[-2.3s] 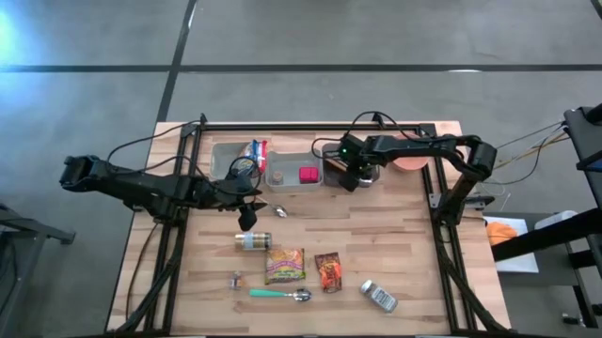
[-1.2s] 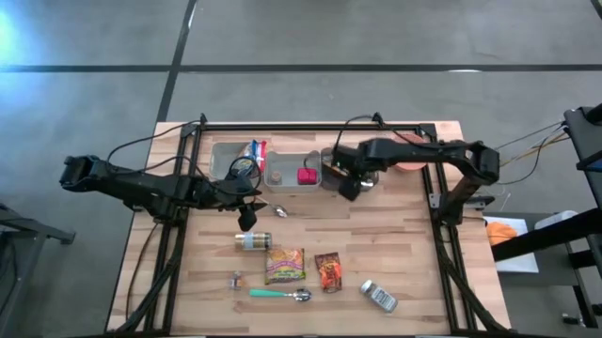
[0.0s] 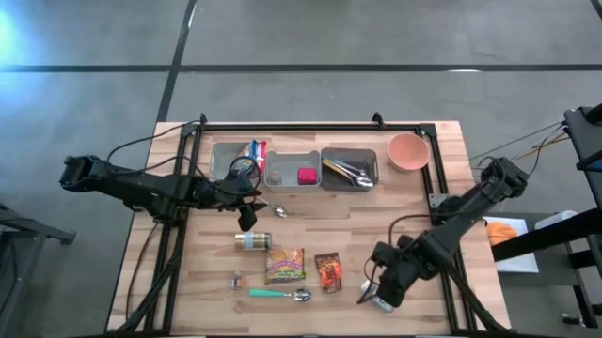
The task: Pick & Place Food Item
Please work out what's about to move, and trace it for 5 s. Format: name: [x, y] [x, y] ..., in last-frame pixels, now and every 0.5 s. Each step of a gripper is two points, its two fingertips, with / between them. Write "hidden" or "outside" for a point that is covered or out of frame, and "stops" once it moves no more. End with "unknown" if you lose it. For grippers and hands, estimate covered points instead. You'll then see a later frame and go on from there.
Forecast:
white-capped spice bottle: [379, 296] [379, 296] [379, 296] [379, 296] [379, 296] [379, 296] [379, 296] [379, 296] hidden [365, 273] [342, 229]
robot's left gripper: [262, 194]/[266, 205] [263, 193]/[268, 204] [264, 193]/[268, 204] [264, 194]/[268, 205] [264, 194]/[268, 205] [264, 194]/[268, 205] [264, 194]/[268, 205] [264, 194]/[268, 205] [264, 194]/[268, 205] [272, 197]/[276, 207] [279, 198]/[282, 205]
robot's right gripper: [385, 283]/[390, 271] [382, 299]/[389, 287] [376, 307]/[382, 294] [378, 301]/[385, 289] [376, 303]/[383, 291] [377, 301]/[384, 289] [376, 301]/[382, 290] [376, 301]/[382, 291] [374, 298]/[380, 288] [364, 277]/[368, 265] [342, 235]/[345, 224]

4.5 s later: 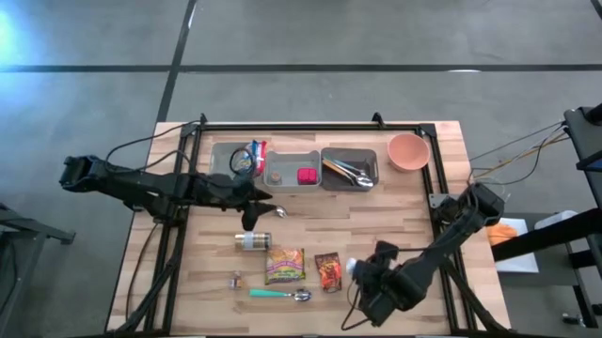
white-capped spice bottle: [365, 273] [342, 229] [335, 220] [328, 210] [323, 203] [321, 203] [318, 202] [314, 201] [310, 197] [310, 197] [299, 179]
robot's left gripper: [272, 197]/[276, 207] [279, 198]/[282, 205] [295, 197]/[299, 203] [305, 195]/[309, 202] [306, 195]/[310, 202] [305, 197]/[310, 205] [305, 197]/[310, 210] [306, 192]/[313, 205] [306, 192]/[311, 201] [305, 194]/[309, 201] [293, 177]/[298, 185]
robot's right gripper: [364, 277]/[368, 265] [342, 235]/[345, 224] [331, 215]/[334, 203] [322, 210]/[325, 198] [321, 208]/[324, 196] [320, 209]/[324, 197] [320, 209]/[323, 197] [316, 207]/[320, 195] [314, 206]/[318, 194] [313, 207]/[317, 192] [316, 208]/[325, 186]

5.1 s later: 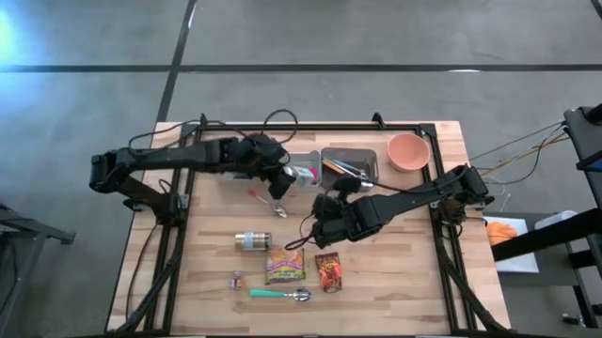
white-capped spice bottle: [296, 175] [282, 153] [280, 149] [280, 150] [280, 150] hidden hidden hidden hidden [275, 163] [275, 163]
robot's left gripper: [289, 170]/[294, 179] [274, 145]/[280, 154] [277, 143]/[281, 153] [277, 145]/[280, 155] [274, 152]/[276, 162] [272, 156]/[274, 165] [271, 163]/[273, 173] [271, 159]/[274, 173] [269, 154]/[274, 172] [267, 146]/[271, 165] [265, 184]/[263, 200]
robot's right gripper: [321, 207]/[330, 186] [334, 216]/[344, 196] [341, 203]/[350, 184] [344, 205]/[352, 187] [344, 207]/[352, 188] stops

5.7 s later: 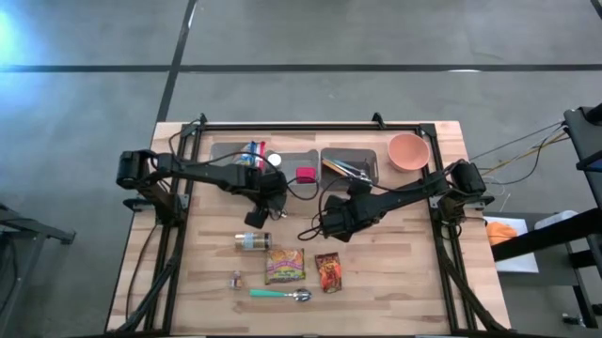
pink-handled spoon: [268, 204] [268, 204] [268, 204] [267, 204] [268, 203] [279, 196] [288, 192] [289, 193] [288, 194] stops
robot's left gripper: [276, 199]/[270, 213] [278, 203]/[272, 216] [276, 204]/[271, 215] [271, 207]/[270, 209] [269, 205]/[269, 205] [280, 207]/[280, 207] [296, 197]/[296, 198] [298, 199]/[298, 199] [297, 199]/[297, 199] [297, 201]/[297, 202] [296, 204]/[296, 204]
robot's right gripper: [341, 215]/[349, 196] [339, 215]/[348, 196] [339, 217]/[348, 198] [339, 217]/[348, 198] [338, 216]/[347, 197] [331, 217]/[340, 197] [313, 228]/[319, 204] [295, 222]/[302, 196] [291, 221]/[296, 197] [287, 213]/[289, 196] [286, 205]/[288, 198]

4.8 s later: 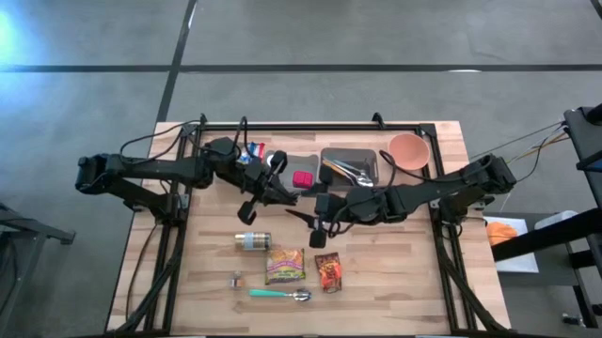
robot's left gripper: [296, 203]/[296, 203] [297, 203]/[296, 204] [299, 199]/[294, 207] [291, 197]/[283, 210] [292, 196]/[285, 209] [298, 196]/[292, 210] [289, 186]/[284, 200] [293, 192]/[287, 206] [293, 197]/[286, 211] [297, 195]/[292, 209] [296, 200]/[294, 205]
robot's right gripper: [286, 208]/[288, 195] [287, 202]/[287, 202] [287, 202]/[287, 201] [291, 195]/[291, 195] [293, 191]/[293, 191] [292, 191]/[292, 191] [291, 197]/[291, 197] stops

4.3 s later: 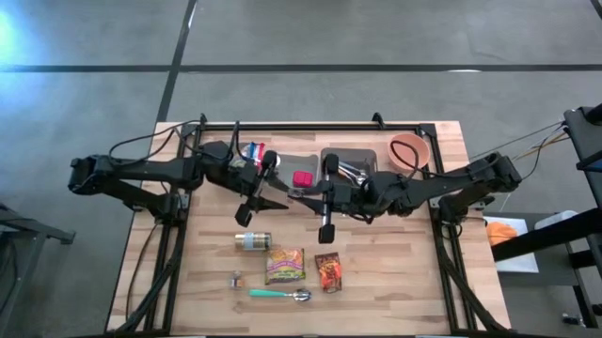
pink-handled spoon: [288, 195] [288, 195] [289, 195] [290, 193] [291, 188] [287, 183] [296, 179] [299, 178] [299, 177] stops
robot's left gripper: [294, 194]/[288, 208] [298, 196]/[293, 208] [295, 203]/[295, 204] [290, 201]/[290, 201] [279, 201]/[279, 201] [270, 195]/[270, 195] [284, 194]/[284, 194] [285, 195]/[285, 195] [285, 198]/[285, 198] [285, 198]/[285, 198] [284, 199]/[283, 202]
robot's right gripper: [288, 196]/[288, 196] [288, 197]/[288, 197] [288, 196]/[288, 196] [288, 197]/[289, 190] [301, 192]/[305, 172] [324, 198]/[326, 182] [315, 197]/[311, 190] [301, 193]/[296, 184] [300, 182]/[294, 173] [297, 178]/[295, 176] [297, 178]/[297, 178]

